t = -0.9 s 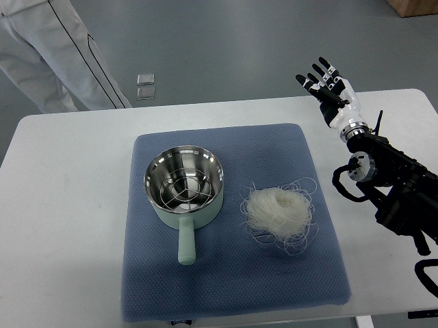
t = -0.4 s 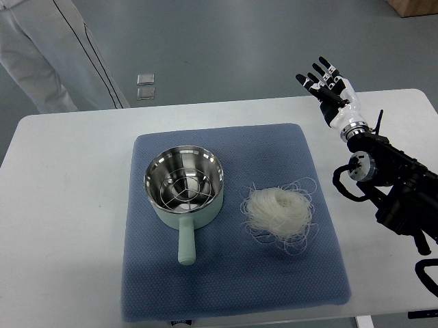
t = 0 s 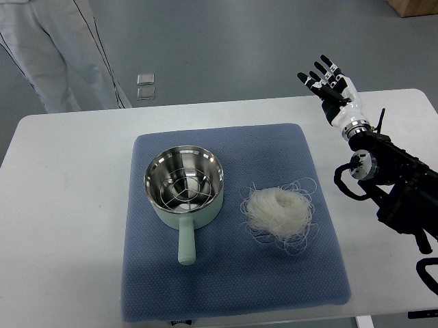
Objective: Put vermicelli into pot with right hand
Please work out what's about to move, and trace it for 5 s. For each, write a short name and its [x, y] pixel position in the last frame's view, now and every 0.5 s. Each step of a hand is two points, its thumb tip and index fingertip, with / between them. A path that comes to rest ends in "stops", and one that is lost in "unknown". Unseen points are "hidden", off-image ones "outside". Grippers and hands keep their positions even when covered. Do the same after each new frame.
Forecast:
white vermicelli bundle: [279, 213] [279, 213] [279, 213] [279, 213] [279, 213] [279, 213] [279, 213] [277, 212] [275, 210] [274, 211] [277, 197]
right robot hand: [299, 75]/[322, 57] [300, 74]/[324, 55] [305, 67]/[327, 40] [294, 117]/[289, 65] [302, 186]/[262, 142] [302, 217]/[261, 175] [298, 234]/[258, 192] [293, 234]/[256, 193] [288, 228]/[255, 189] [288, 221]/[258, 197] [287, 200]/[262, 183]

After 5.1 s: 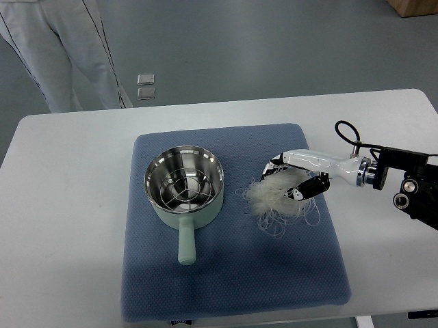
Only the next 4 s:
white vermicelli bundle: [278, 193] [268, 158] [233, 134] [197, 147] [195, 162] [192, 177] stops
right robot hand: [287, 195]/[262, 178] [278, 159]/[253, 141] [244, 133]/[218, 114] [209, 140]/[183, 117] [209, 143]/[182, 108] [209, 145]/[181, 99] [227, 101]/[216, 50] [267, 73]/[282, 38] [289, 72]/[308, 49]

